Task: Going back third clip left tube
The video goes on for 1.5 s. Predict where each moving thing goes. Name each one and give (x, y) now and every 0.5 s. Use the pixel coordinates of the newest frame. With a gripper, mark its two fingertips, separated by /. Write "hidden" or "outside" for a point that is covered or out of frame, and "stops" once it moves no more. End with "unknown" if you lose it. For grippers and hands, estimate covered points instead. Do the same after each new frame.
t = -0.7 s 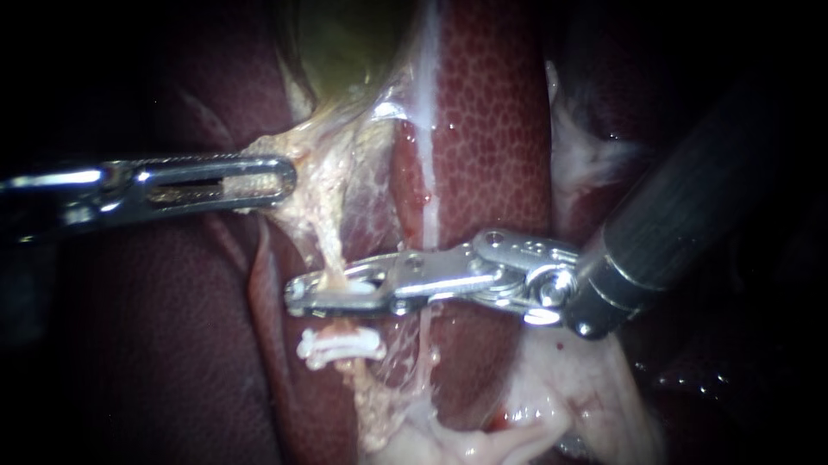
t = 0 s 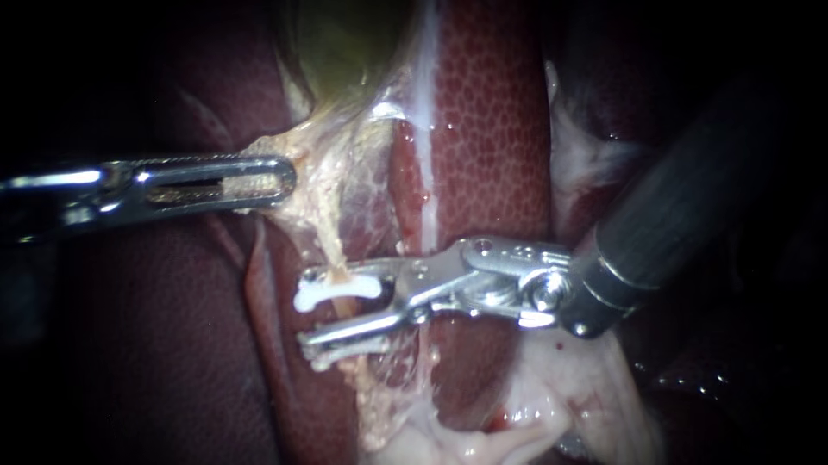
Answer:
right gripper: (303, 275)/(301, 344) (344, 258)/(349, 327) (448, 223)/(460, 301) (485, 217)/(500, 299)

